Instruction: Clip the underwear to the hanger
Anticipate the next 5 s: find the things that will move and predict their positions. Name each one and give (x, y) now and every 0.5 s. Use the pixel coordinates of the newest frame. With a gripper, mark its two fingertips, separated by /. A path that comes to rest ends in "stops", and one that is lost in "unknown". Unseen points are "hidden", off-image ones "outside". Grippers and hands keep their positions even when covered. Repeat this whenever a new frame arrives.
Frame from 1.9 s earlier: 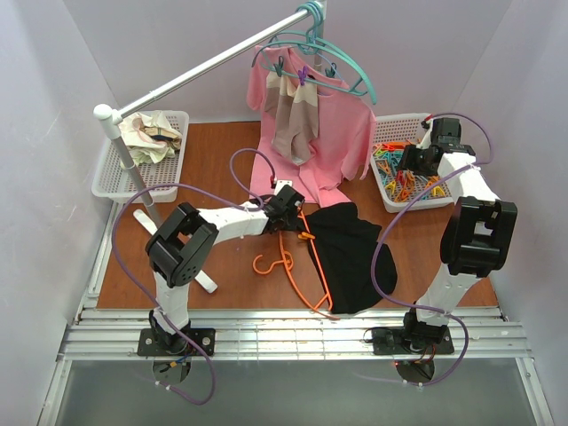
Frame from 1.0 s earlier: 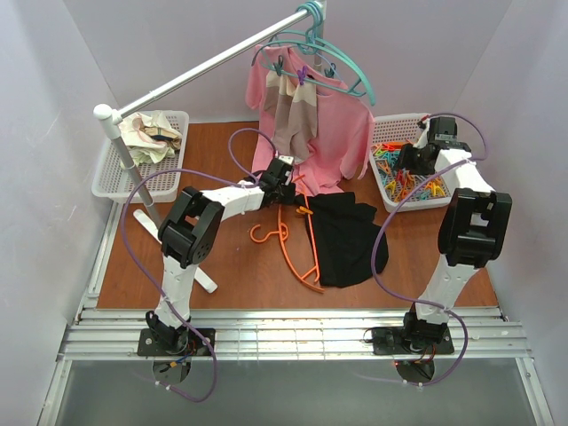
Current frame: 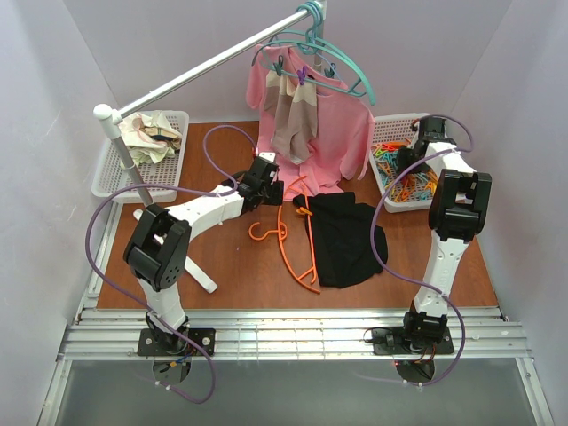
red clothespin: hidden hidden (406, 176) (407, 165) (380, 171) hidden hidden (345, 207) (339, 213) (339, 223) (345, 230)
left gripper: (283, 189)/(280, 204) (280, 191)/(278, 207) (280, 186)/(278, 203) (301, 182)/(299, 193) (342, 176)/(339, 183) (360, 178)/(355, 186) (360, 187)/(353, 196) (353, 205)/(340, 215) (339, 221)/(321, 234) (336, 230)/(315, 245) (340, 236)/(319, 251)
right gripper: (399, 167)/(400, 176) (400, 170)/(404, 177) (402, 170)/(405, 174) (406, 157)/(408, 161) (379, 161)/(380, 165) (357, 171)/(359, 176) (354, 174)/(356, 178) (350, 191)/(352, 194) (345, 207)/(347, 211) (342, 216)/(344, 220) (345, 221)/(348, 225)

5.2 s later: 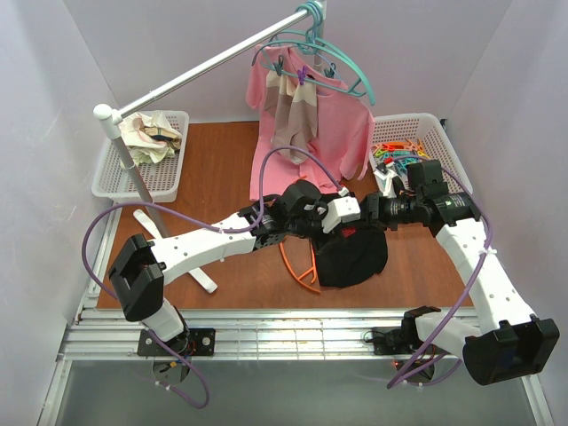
red clothespin: (348, 232) (346, 230) (342, 230) (338, 230) (334, 225) (329, 211) (324, 205) (322, 202) (325, 196) stops
left gripper: (343, 238)/(321, 253) (343, 237)/(321, 253) (336, 238)/(316, 253) (330, 239)/(312, 253) (326, 232)/(312, 243) (324, 213)/(318, 219) (320, 196)/(318, 199) (326, 190)/(324, 194) stops
right gripper: (348, 223)/(351, 226) (347, 223)/(350, 226) (344, 223)/(347, 227) (342, 223)/(344, 227) (338, 219)/(341, 222) (334, 207)/(336, 211) (330, 202)/(332, 205) (329, 198)/(330, 201) (329, 192)/(331, 196) stops

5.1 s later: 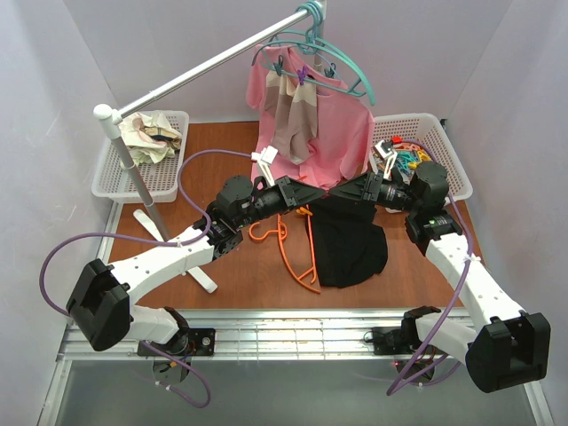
left gripper: (326, 191)/(325, 194) (325, 192)/(324, 195) (325, 193)/(324, 197) (324, 194)/(323, 198) (324, 195)/(323, 199) (323, 196)/(322, 200) (323, 197)/(322, 201) (323, 198)/(321, 202) stops

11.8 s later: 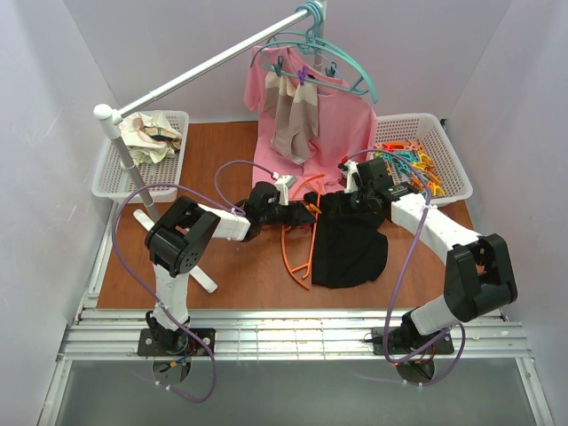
red clothespin: hidden hidden (311, 217) (309, 224) (305, 228) (317, 219) (316, 220) (315, 219) (314, 211) (312, 202) (315, 195)
left gripper: (315, 217)/(313, 221) (312, 220)/(311, 224) (311, 224)/(309, 227) (308, 229)/(305, 232) (302, 232)/(300, 236) (312, 225)/(311, 227) (312, 225)/(310, 227) (312, 222)/(310, 224) (312, 208)/(310, 211) (312, 194)/(310, 197) (320, 187)/(318, 191)
right gripper: (338, 203)/(342, 211) (338, 203)/(342, 211) (338, 203)/(342, 211) (340, 204)/(344, 212) (340, 205)/(343, 213) (322, 218)/(325, 223) (320, 218)/(322, 223) (318, 217)/(320, 220) (319, 208)/(320, 212) (320, 200)/(321, 204) (321, 192)/(322, 195)

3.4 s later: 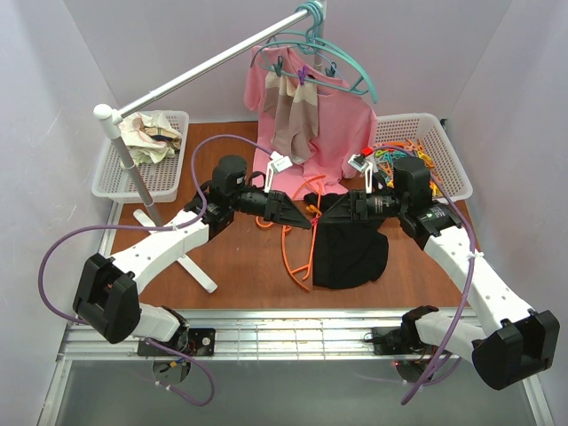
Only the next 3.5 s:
red clothespin: (315, 221) (314, 212) (313, 204) (315, 195) hidden hidden hidden hidden
left gripper: (311, 225)/(310, 227) (312, 211)/(310, 214) (312, 197)/(310, 200) (319, 187)/(317, 192) stops
right gripper: (318, 218)/(319, 222) (319, 210)/(320, 214) (320, 202)/(321, 205) (320, 193)/(322, 196) stops

